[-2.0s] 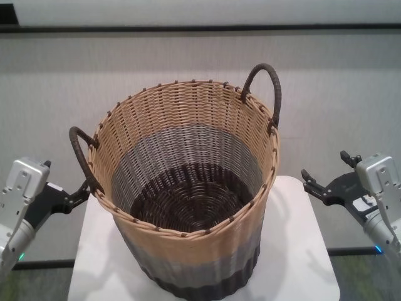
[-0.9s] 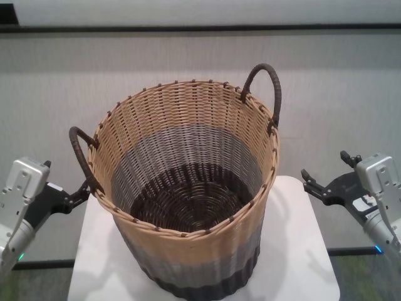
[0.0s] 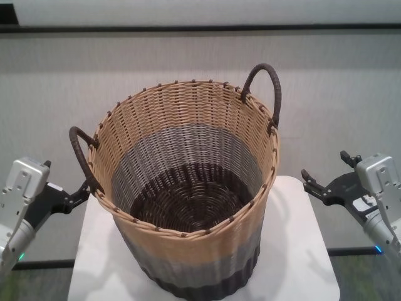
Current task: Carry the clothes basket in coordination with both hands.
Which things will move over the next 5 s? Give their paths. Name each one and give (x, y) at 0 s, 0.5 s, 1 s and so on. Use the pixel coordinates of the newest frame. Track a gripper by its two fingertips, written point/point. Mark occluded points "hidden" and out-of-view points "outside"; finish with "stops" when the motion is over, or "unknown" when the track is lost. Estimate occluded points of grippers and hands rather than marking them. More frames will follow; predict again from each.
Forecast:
robot's left gripper: (50, 155)/(87, 173) (50, 155)/(87, 173) (50, 155)/(87, 173) (50, 155)/(87, 174) (47, 156)/(84, 174) (28, 160)/(68, 176) (12, 158)/(55, 172) (37, 149)/(77, 166) (57, 138)/(96, 154) (57, 136)/(95, 146) (71, 143)/(108, 151)
robot's right gripper: (303, 174)/(337, 156) (303, 174)/(337, 156) (303, 174)/(337, 156) (302, 174)/(337, 156) (303, 182)/(337, 164) (310, 185)/(345, 170) (322, 169)/(358, 156) (326, 147)/(363, 136) (323, 126)/(360, 115) (318, 106)/(356, 96) (313, 99)/(352, 89)

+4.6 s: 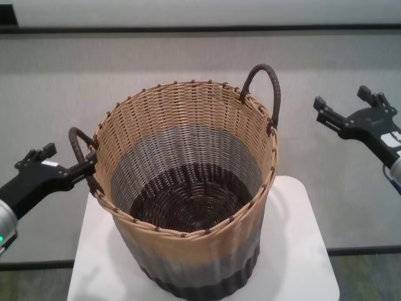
robot's left gripper: (59, 138)/(97, 146) (73, 143)/(110, 152) (67, 141)/(105, 151) (62, 139)/(100, 148) stops
robot's right gripper: (316, 104)/(355, 93) (312, 99)/(351, 89) (307, 99)/(344, 89) (293, 99)/(329, 90) (276, 100)/(310, 90) (264, 100)/(298, 91) (255, 98)/(288, 89) (247, 94)/(279, 85) (241, 93)/(272, 84) stops

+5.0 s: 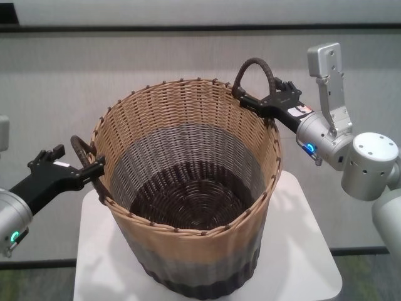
woven clothes basket: (187, 182) (187, 182) (187, 182) (187, 181) (183, 181) (181, 181) (179, 176) (174, 161) (175, 165) stops
robot's left gripper: (61, 140)/(99, 149) (61, 140)/(99, 149) (62, 140)/(99, 148) (66, 140)/(96, 147) (72, 142)/(89, 146) (79, 141)/(90, 144) (82, 129)/(90, 132) (76, 114)/(84, 117) stops
robot's right gripper: (239, 92)/(270, 83) (239, 92)/(270, 83) (239, 92)/(270, 83) (240, 92)/(269, 83) (246, 90)/(263, 85) (253, 89)/(260, 87) (257, 83)/(260, 82) (259, 75)/(261, 74) stops

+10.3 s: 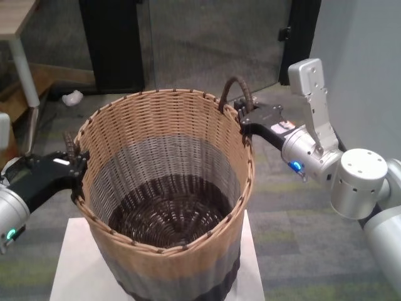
woven clothes basket: (165, 195) (159, 197) (160, 203) (160, 208) stops
robot's left gripper: (77, 140)/(84, 142) (77, 145)/(84, 147) (83, 154)/(90, 157) (87, 160)/(93, 163) (87, 160)/(93, 163) (87, 160)/(94, 163) (84, 163)/(91, 165) (81, 168)/(88, 170) stops
robot's right gripper: (236, 103)/(239, 102) (231, 112)/(233, 112) (225, 119)/(228, 118) (222, 124)/(224, 123) (221, 124)/(223, 123) (222, 123)/(224, 122) (222, 123)/(224, 122) (222, 123)/(224, 122) (221, 125)/(223, 124) (220, 129)/(222, 129) (220, 130)/(222, 129)

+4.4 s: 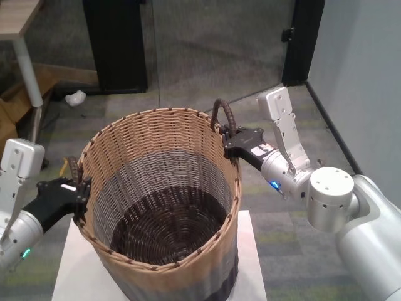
woven clothes basket: (160, 210) (160, 210) (161, 210) (161, 209) (161, 209) (161, 209) (161, 209) (161, 209) (159, 210) (141, 212) (81, 228)
robot's left gripper: (81, 170)/(87, 173) (81, 170)/(87, 173) (80, 169)/(89, 173) (75, 167)/(95, 174) (69, 164)/(100, 176) (61, 161)/(99, 173) (52, 140)/(92, 154) (44, 96)/(89, 115) (38, 70)/(86, 92) (39, 72)/(87, 94) (40, 75)/(87, 96)
robot's right gripper: (220, 129)/(222, 128) (220, 130)/(222, 129) (218, 130)/(223, 128) (212, 132)/(226, 126) (207, 133)/(232, 123) (209, 128)/(239, 116) (217, 113)/(248, 101) (227, 86)/(259, 77) (233, 62)/(268, 55) (233, 62)/(267, 56) (232, 65)/(266, 58)

